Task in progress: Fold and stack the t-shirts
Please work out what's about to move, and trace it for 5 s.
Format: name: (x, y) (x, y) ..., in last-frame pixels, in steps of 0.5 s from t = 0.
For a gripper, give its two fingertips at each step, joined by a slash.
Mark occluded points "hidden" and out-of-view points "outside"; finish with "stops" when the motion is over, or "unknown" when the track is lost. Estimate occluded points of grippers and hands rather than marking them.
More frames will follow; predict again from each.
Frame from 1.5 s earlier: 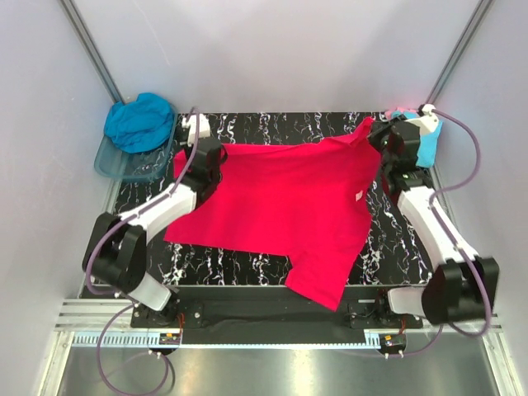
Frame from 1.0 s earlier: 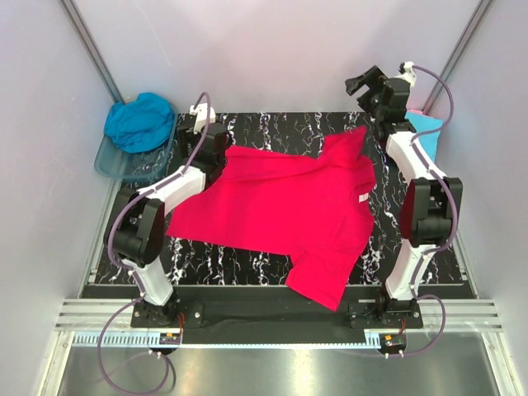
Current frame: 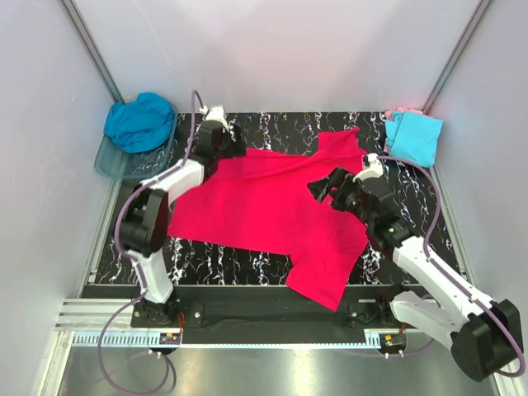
red t-shirt: (290, 210) (290, 210) (290, 210) (290, 210) (290, 210) (290, 210) (290, 210) (290, 210) (290, 210) (288, 207) (285, 201)
left gripper: (235, 125)/(244, 153) (225, 125)/(234, 151) (215, 125)/(224, 149) (216, 128)/(224, 152) (216, 129)/(223, 152) (214, 128)/(221, 150) (213, 128)/(220, 151) (214, 130)/(220, 153) (214, 138)/(218, 153) (212, 136)/(215, 141) (211, 124)/(214, 126)
right gripper: (309, 187)/(332, 205) (313, 192)/(336, 212) (316, 196)/(340, 219) (317, 196)/(340, 219) (318, 196)/(340, 219) (318, 196)/(340, 219) (318, 196)/(340, 220) (319, 196)/(342, 221) stops

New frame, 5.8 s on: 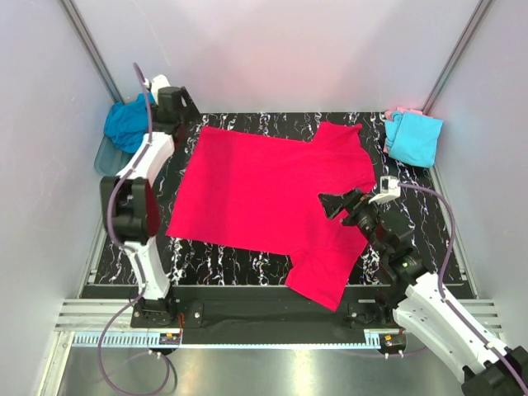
left gripper: (184, 88)/(200, 118) (193, 132)/(211, 155) (201, 177)/(221, 192) (210, 221)/(232, 229) (209, 222)/(231, 229) (207, 223)/(230, 229) (205, 224)/(230, 229) stops
right gripper: (319, 196)/(342, 222) (331, 179)/(352, 203) (343, 161)/(363, 184) (355, 144)/(373, 165) (356, 134)/(370, 155) (356, 126)/(366, 147) (356, 125)/(365, 145) (355, 122)/(362, 142) (352, 117)/(357, 130) (348, 111)/(352, 116) (341, 109)/(344, 113)

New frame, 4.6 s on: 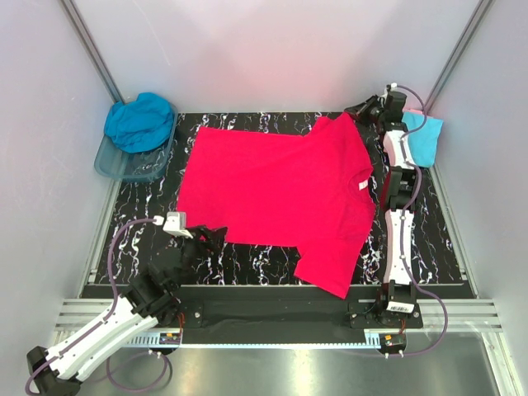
left gripper: (202, 226)/(227, 229) (202, 226)/(226, 229) (202, 226)/(226, 229) (202, 226)/(226, 229) (202, 227)/(227, 229) (201, 225)/(226, 230) (213, 195)/(229, 219) (185, 192)/(212, 205) (164, 204)/(197, 210) (173, 207)/(204, 216) (175, 209)/(205, 219)
right gripper: (345, 110)/(348, 114) (340, 109)/(343, 113) (346, 103)/(352, 112) (355, 92)/(367, 108) (338, 102)/(352, 120) (336, 180)/(351, 202) (340, 217)/(355, 233) (349, 229)/(362, 242) (351, 228)/(364, 240) (354, 222)/(366, 234) (353, 222)/(366, 233)

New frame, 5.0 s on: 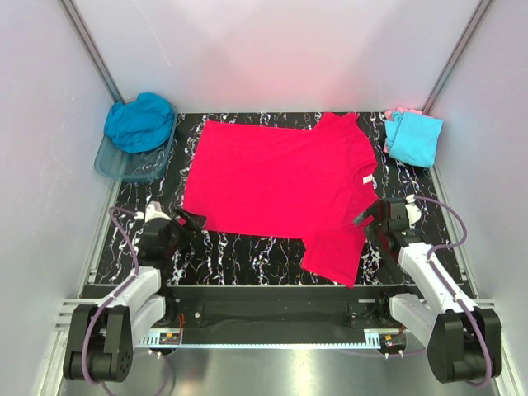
red t-shirt: (291, 187) (291, 187) (291, 188) (290, 188) (290, 188) (290, 188) (290, 189) (290, 189) (289, 190) (288, 190) (287, 197)
left gripper: (175, 210)/(205, 219) (181, 199)/(209, 215) (183, 201)/(206, 219) (184, 206)/(202, 224) (186, 204)/(205, 223) (195, 210)/(208, 223) (204, 221)/(207, 225) (201, 219)/(205, 223) (200, 221)/(203, 225) (198, 223)/(202, 227) (202, 238)/(205, 242)
right gripper: (353, 222)/(365, 233) (352, 222)/(365, 233) (353, 222)/(365, 232) (354, 222)/(365, 232) (354, 222)/(365, 232) (354, 222)/(365, 232) (356, 221)/(367, 231) (356, 222)/(366, 230) (359, 226)/(363, 231) (363, 223)/(365, 227) (367, 224)/(368, 228)

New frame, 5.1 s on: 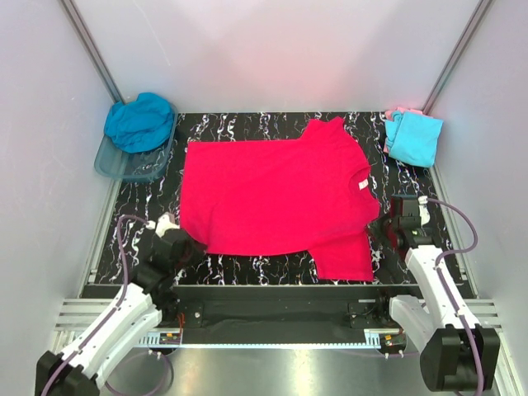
red t-shirt: (286, 200) (282, 197) (283, 187) (284, 182) (285, 181) stops
left gripper: (203, 244)/(206, 248) (195, 243)/(199, 248) (196, 229)/(199, 233) (202, 218)/(204, 222) (208, 207)/(211, 211) (211, 199)/(213, 203) (205, 177)/(217, 198) (204, 188)/(219, 215) (207, 194)/(221, 221) stops
right gripper: (368, 224)/(370, 229) (370, 217)/(372, 222) (368, 206)/(369, 210) (366, 193)/(368, 197) (363, 189)/(364, 193) (361, 180)/(363, 184) (359, 161)/(364, 176) (360, 198)/(368, 215) (359, 214)/(368, 230) (357, 216)/(366, 231) (356, 214)/(364, 225)

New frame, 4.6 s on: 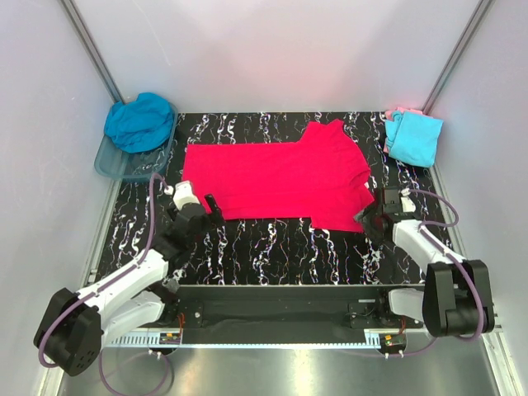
right gripper: (355, 217)/(365, 230) (357, 213)/(364, 223) (359, 209)/(363, 216) (358, 192)/(360, 196) (350, 157)/(352, 161) (335, 142)/(338, 148) (331, 139)/(339, 154) (330, 156)/(340, 172) (327, 175)/(336, 188) (325, 172)/(333, 183) (325, 175)/(328, 179)

